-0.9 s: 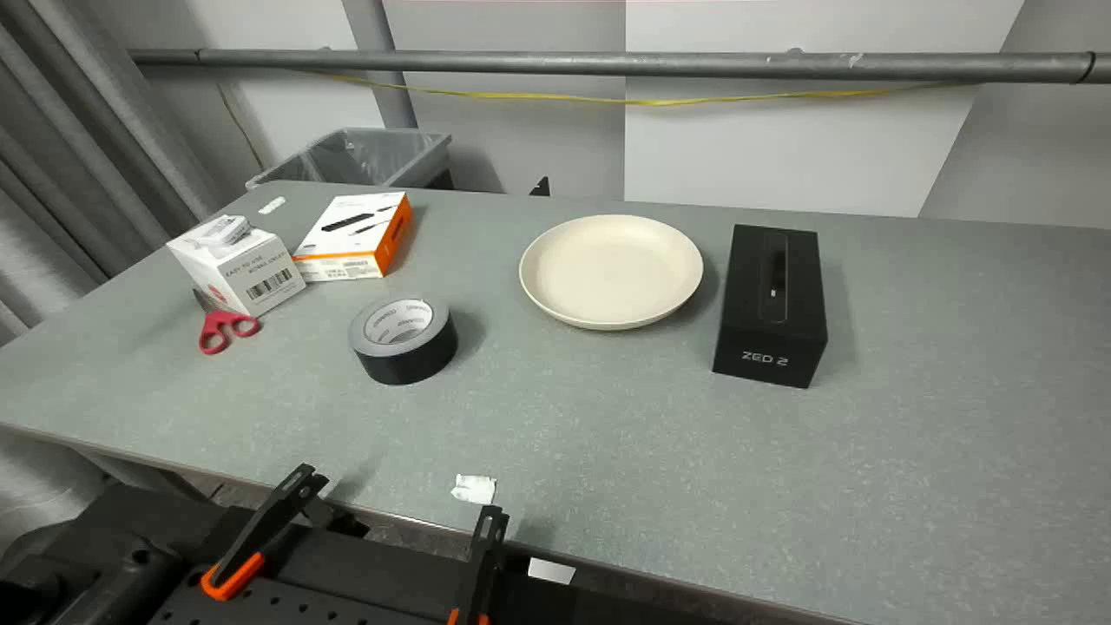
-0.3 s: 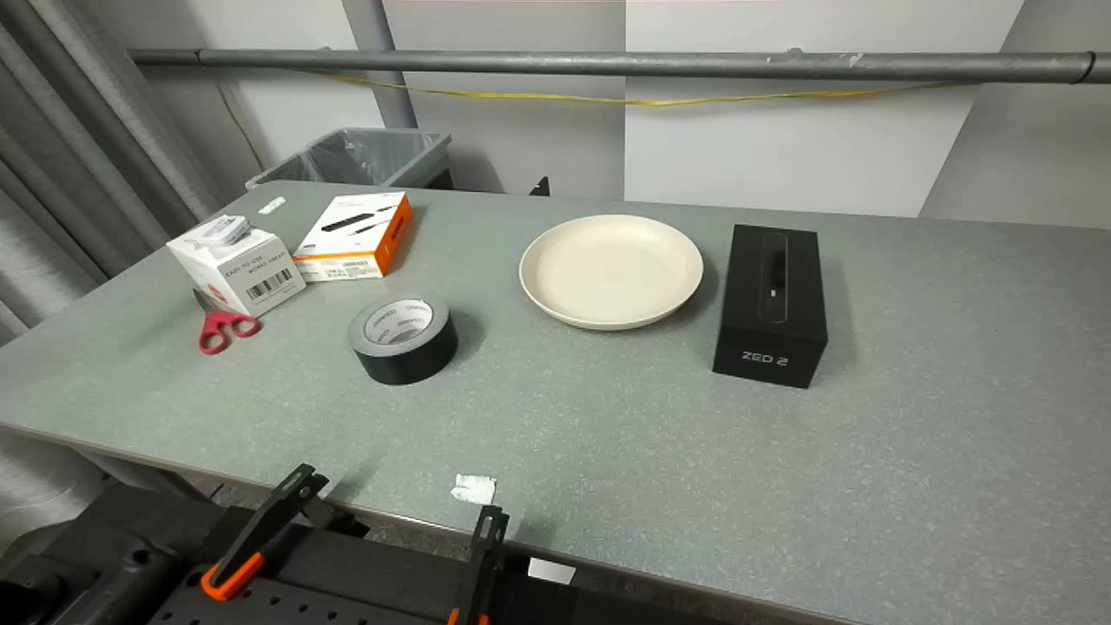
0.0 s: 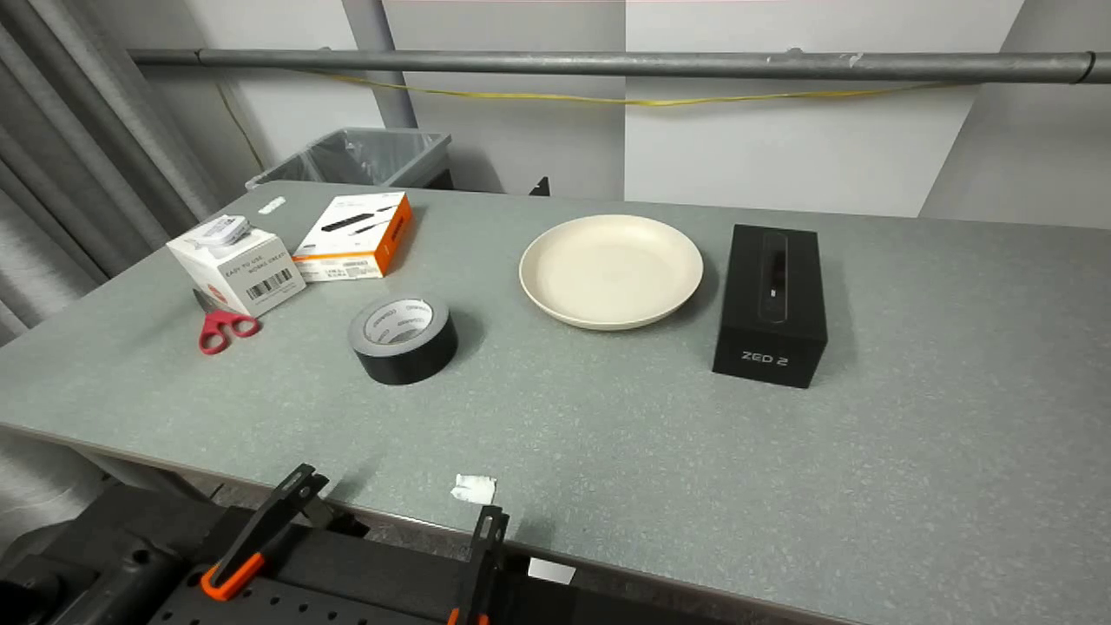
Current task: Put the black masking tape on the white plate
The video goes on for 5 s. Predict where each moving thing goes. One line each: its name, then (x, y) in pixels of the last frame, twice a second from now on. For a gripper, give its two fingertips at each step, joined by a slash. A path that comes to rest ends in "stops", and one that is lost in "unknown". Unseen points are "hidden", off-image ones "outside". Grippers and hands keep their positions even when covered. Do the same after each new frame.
black tape roll: (403, 340) (403, 340) (403, 340) (403, 340) (403, 340) (403, 340) (403, 340) (403, 340) (418, 320) (440, 289) (462, 258)
gripper: outside (442, 54)/(350, 54) (447, 57)/(355, 57) (465, 188)/(392, 185) (461, 272)/(395, 270) (460, 274)/(394, 272) (450, 311)/(385, 309) (454, 336)/(391, 337) (450, 352)/(406, 352) (451, 338)/(433, 337) (496, 280)/(480, 275)

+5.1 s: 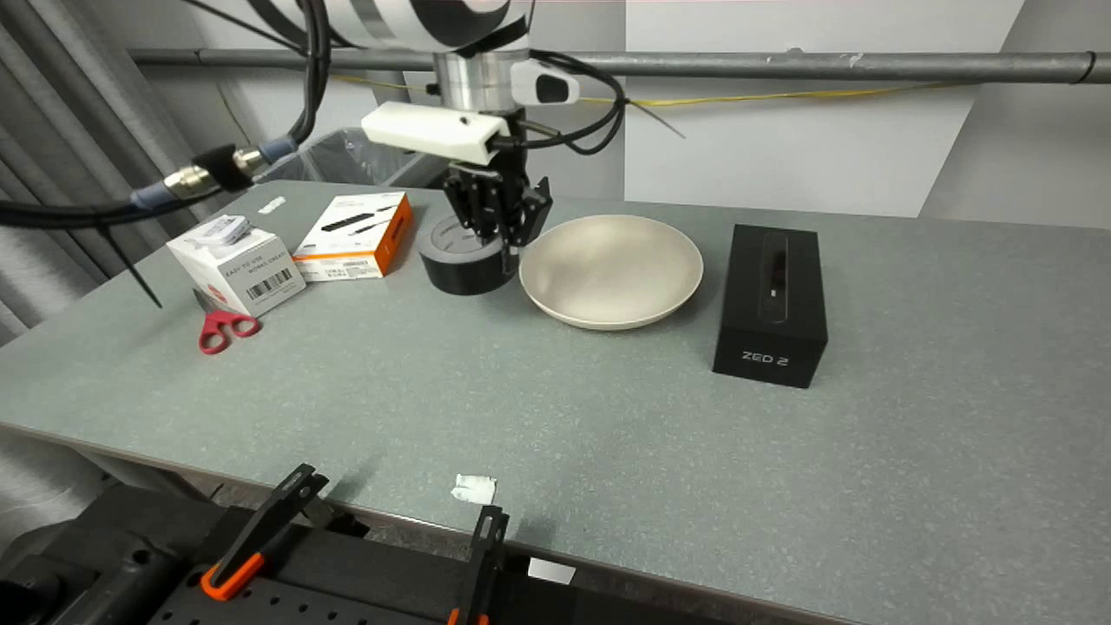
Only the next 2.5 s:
black tape roll: (465, 254) (540, 227) (568, 243) (589, 245) (601, 248) (596, 258)
gripper: (510, 270)/(493, 265) (579, 247)/(565, 240) (600, 269)/(588, 262) (620, 270)/(608, 263) (630, 275)/(618, 267) (624, 287)/(613, 278)

